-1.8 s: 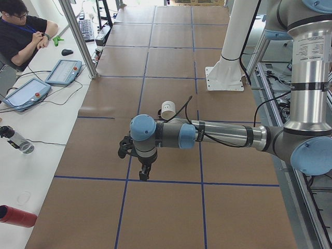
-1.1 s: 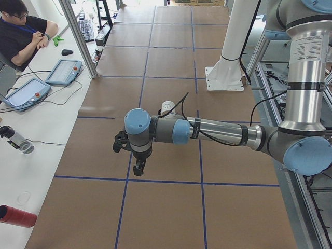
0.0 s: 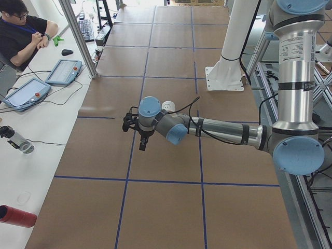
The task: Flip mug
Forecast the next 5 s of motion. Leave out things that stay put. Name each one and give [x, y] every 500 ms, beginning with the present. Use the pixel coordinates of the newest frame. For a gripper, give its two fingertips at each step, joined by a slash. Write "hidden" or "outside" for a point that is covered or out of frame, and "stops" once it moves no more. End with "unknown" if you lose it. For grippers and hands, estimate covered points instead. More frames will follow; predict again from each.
white mug with black handle: [168, 110] [168, 110] [168, 110] [168, 110] [168, 109] [168, 109] [168, 106] [162, 91] [157, 77] [156, 66] [158, 62]
robot's left gripper: [142, 148]/[146, 132] [157, 139]/[158, 124] [165, 128]/[163, 114] [165, 115]/[164, 101] [165, 113]/[164, 100] [168, 110]/[168, 97] [172, 104]/[172, 96] [168, 84]/[168, 83] [161, 75]/[161, 74] [157, 59]/[156, 59] [156, 57]/[156, 57]

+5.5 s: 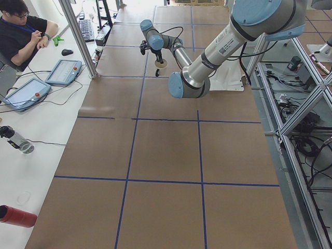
white mug with black handle: [161, 67] [164, 70] [167, 74] stops
robot's left gripper: [162, 63]/[162, 63] [167, 68]/[167, 67] [169, 70]/[169, 70] [169, 70]/[169, 66] [165, 65]/[165, 56] [150, 88]/[154, 77] [140, 143]/[149, 131] [146, 184]/[154, 167] [146, 186]/[152, 167] [145, 185]/[151, 167] [142, 184]/[148, 166]

